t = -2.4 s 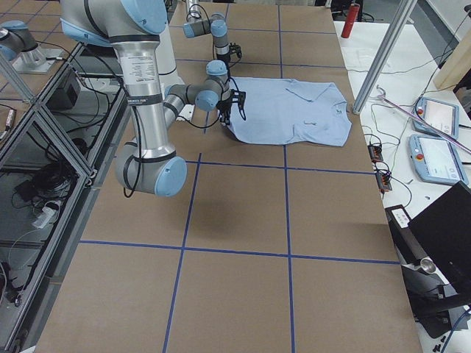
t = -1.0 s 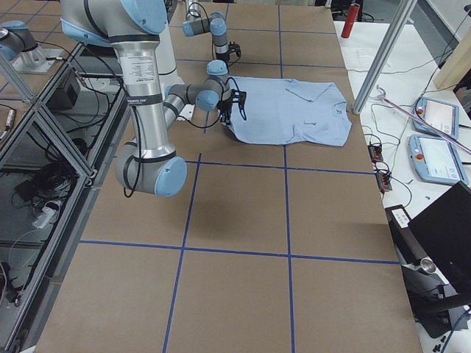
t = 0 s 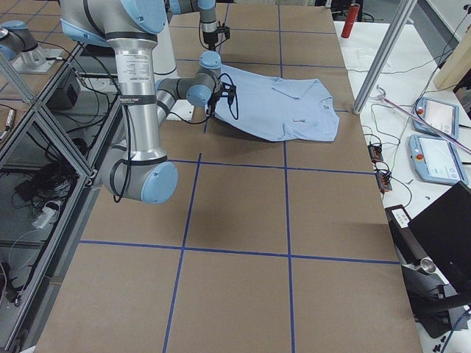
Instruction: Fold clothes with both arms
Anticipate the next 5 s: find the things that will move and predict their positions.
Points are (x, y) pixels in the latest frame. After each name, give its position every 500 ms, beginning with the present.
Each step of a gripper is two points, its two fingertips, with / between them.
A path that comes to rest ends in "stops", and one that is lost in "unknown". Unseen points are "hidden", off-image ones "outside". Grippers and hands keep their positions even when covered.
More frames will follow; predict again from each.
light blue shirt: (275, 106) (270, 108) (265, 109) (266, 110) (273, 109) (277, 108) (279, 108) stops
robot's left gripper: (214, 66)/(214, 66) (197, 61)/(197, 61) (206, 58)/(205, 58) (225, 57)/(225, 57) (249, 57)/(249, 57) (274, 58)/(274, 59) (287, 66)/(287, 66) (291, 67)/(291, 67) (293, 69)/(293, 69) stops
robot's right gripper: (213, 115)/(213, 115) (193, 108)/(193, 109) (212, 112)/(211, 113) (242, 113)/(242, 114) (261, 113)/(261, 113) (282, 116)/(282, 117) (297, 119)/(297, 120) (305, 123)/(305, 123) (310, 125)/(310, 126) (308, 123)/(308, 123) (308, 119)/(306, 129)

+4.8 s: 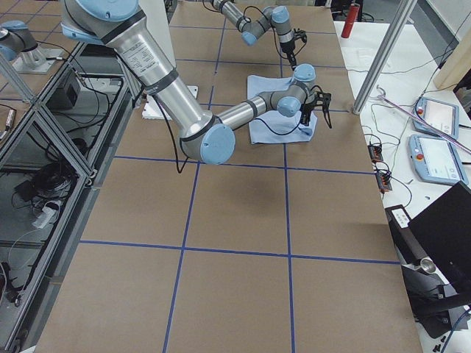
light blue shirt: (281, 110) (281, 110) (281, 110) (281, 110) (281, 110) (276, 111) (267, 112) (254, 115) (239, 119) (233, 121) (233, 121)
robot's left gripper: (294, 69)/(294, 70) (293, 65)/(296, 72) (292, 64)/(296, 71) (291, 64)/(295, 71) (291, 64)/(295, 71) (291, 64)/(294, 71) (291, 64)/(294, 71) (291, 64)/(294, 71) (289, 65)/(293, 72) (279, 67)/(282, 73) (255, 75)/(259, 81)
robot's right gripper: (308, 122)/(307, 125) (306, 115)/(303, 129) (278, 120)/(275, 135) (263, 129)/(260, 143) (260, 133)/(257, 146) (255, 140)/(254, 141) (235, 132)/(235, 132) (200, 127)/(200, 127) (183, 126)/(183, 128) (199, 114)/(197, 127) (225, 105)/(222, 121)

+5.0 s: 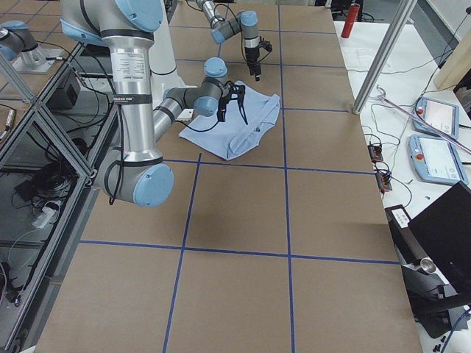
light blue shirt: (233, 121) (233, 121) (233, 121) (233, 121) (233, 120) (233, 120) (234, 120) (241, 117) (254, 113) (266, 108) (273, 106)
robot's left gripper: (253, 76)/(258, 81) (236, 80)/(241, 86) (236, 82)/(241, 88) (238, 83)/(241, 87) (238, 83)/(240, 86) (238, 83)/(238, 83) (239, 83)/(240, 83) (255, 80)/(255, 80) (280, 78)/(280, 78) (301, 78)/(301, 78) (315, 80)/(315, 80)
robot's right gripper: (226, 104)/(223, 121) (233, 101)/(231, 117) (234, 102)/(232, 118) (235, 102)/(232, 119) (235, 103)/(232, 119) (236, 104)/(233, 120) (237, 106)/(234, 122) (237, 106)/(234, 123) (239, 109)/(236, 125) stops

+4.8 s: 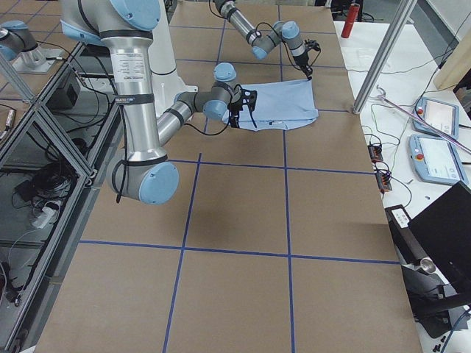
robot's left gripper: (309, 79)/(309, 79) (317, 80)/(318, 80) (311, 71)/(315, 77) (297, 63)/(300, 70) (293, 62)/(296, 68) stops
robot's right gripper: (241, 111)/(238, 127) (242, 113)/(239, 129) (246, 111)/(244, 126) (247, 102)/(249, 115) (238, 101)/(245, 112) (237, 106)/(244, 115) (238, 110)/(242, 114) (239, 111)/(240, 113) (241, 111)/(241, 111) (241, 117)/(241, 118) (236, 122)/(236, 123)

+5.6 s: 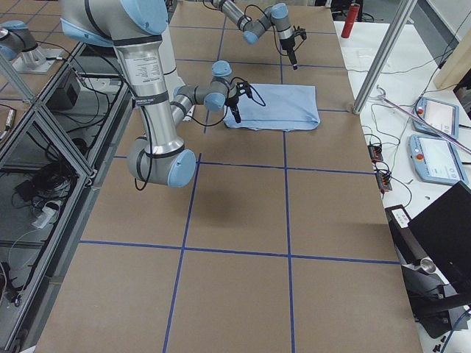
robot's right gripper: (235, 111)/(239, 122) (238, 108)/(241, 117) (239, 113)/(239, 115) (236, 114)/(237, 117) (236, 115)/(236, 116) (237, 115)/(237, 115) (238, 119)/(238, 119) (234, 125)/(234, 126) (235, 124)/(235, 128) (256, 112)/(257, 124) (276, 115)/(278, 128)

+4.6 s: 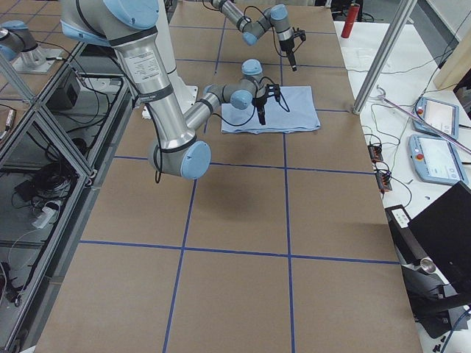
robot's left gripper: (292, 65)/(295, 71) (292, 63)/(295, 69) (286, 67)/(288, 71) (253, 75)/(259, 78) (228, 82)/(235, 86) (221, 85)/(229, 91) (220, 87)/(226, 93) (219, 89)/(224, 94) stops
robot's right gripper: (262, 111)/(263, 124) (279, 115)/(282, 127) (281, 108)/(284, 121) (268, 103)/(269, 116) (258, 100)/(259, 114) stops

